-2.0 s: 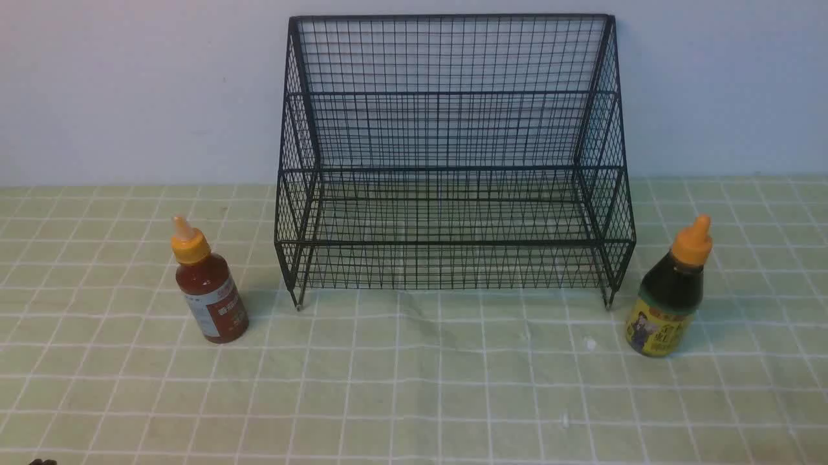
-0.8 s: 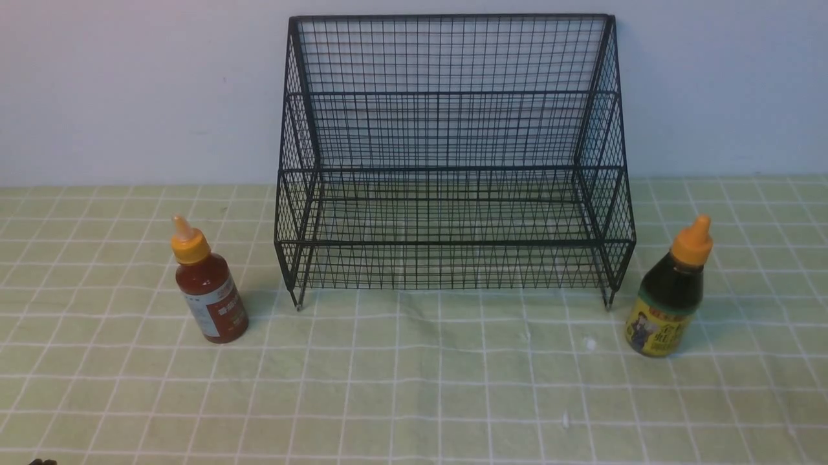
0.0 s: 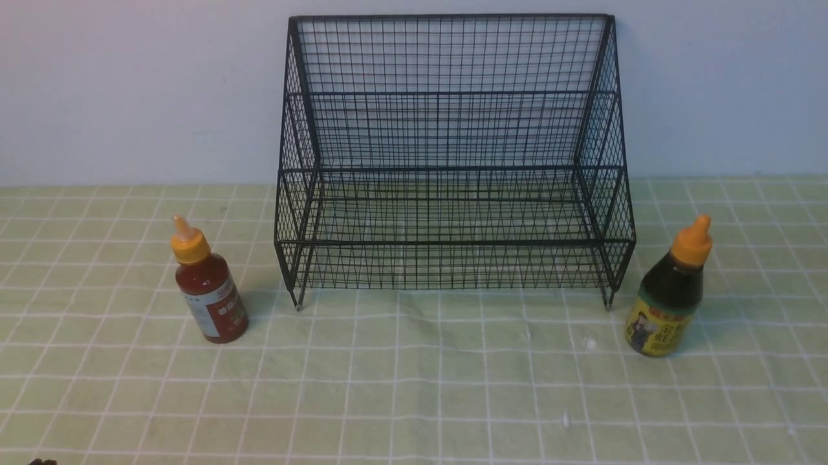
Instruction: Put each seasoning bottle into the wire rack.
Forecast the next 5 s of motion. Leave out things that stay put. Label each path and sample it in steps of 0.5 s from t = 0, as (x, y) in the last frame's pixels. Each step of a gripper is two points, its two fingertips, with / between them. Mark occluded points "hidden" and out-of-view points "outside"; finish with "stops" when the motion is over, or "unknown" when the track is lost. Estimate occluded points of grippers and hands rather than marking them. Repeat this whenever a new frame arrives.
dark soy sauce bottle with orange cap: (668, 294) (668, 294) (668, 294) (689, 283) (625, 209) (583, 185) (580, 218) stops
robot's left gripper: outside outside outside outside outside outside outside (41, 427)/(41, 427) outside (125, 272)/(125, 272) (154, 228)/(164, 228)
robot's right gripper: outside (801, 152)/outside (668, 228)/(729, 226) (682, 257)/(713, 255) (606, 78)/(638, 71) (565, 154)/(592, 146) (567, 179)/(607, 167) (708, 14)/(758, 3) outside outside outside

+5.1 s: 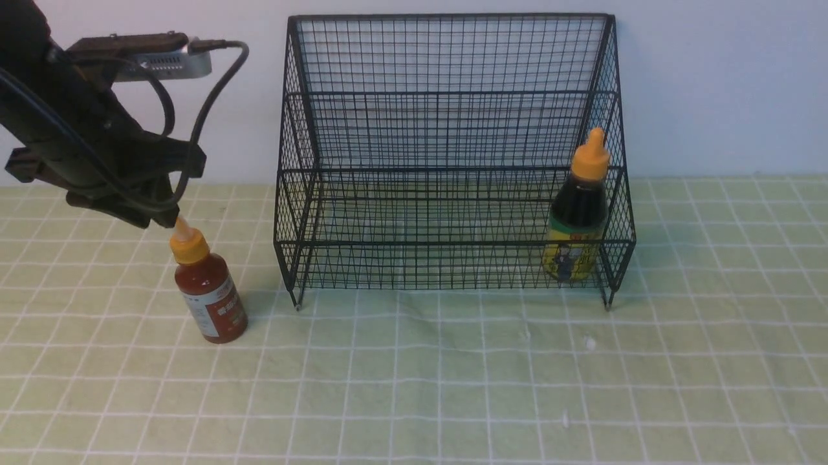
red sauce bottle with orange cap: (208, 288) (208, 288) (189, 243) (232, 162) (332, 153) (337, 174) (341, 195) (344, 212) (344, 221) stops
robot's left gripper: (155, 220)/(174, 219) (158, 250)/(212, 251) (164, 256)/(193, 258) (229, 99)/(261, 106) (323, 107)/(352, 115) (333, 126)/(362, 137) (334, 138)/(361, 150) (342, 187)/(367, 199) (325, 163)/(359, 180) (271, 60)/(271, 60) (172, 146)/(172, 146)

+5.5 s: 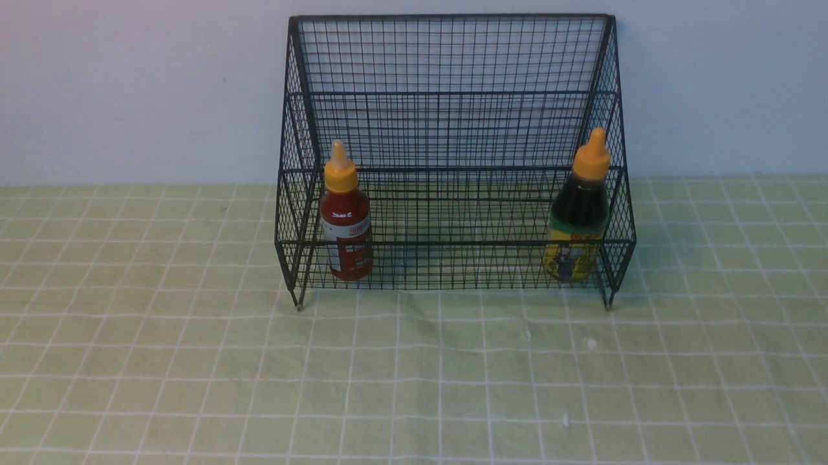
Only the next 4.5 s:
robot's left gripper: outside outside (35, 449)/(35, 449) outside stops

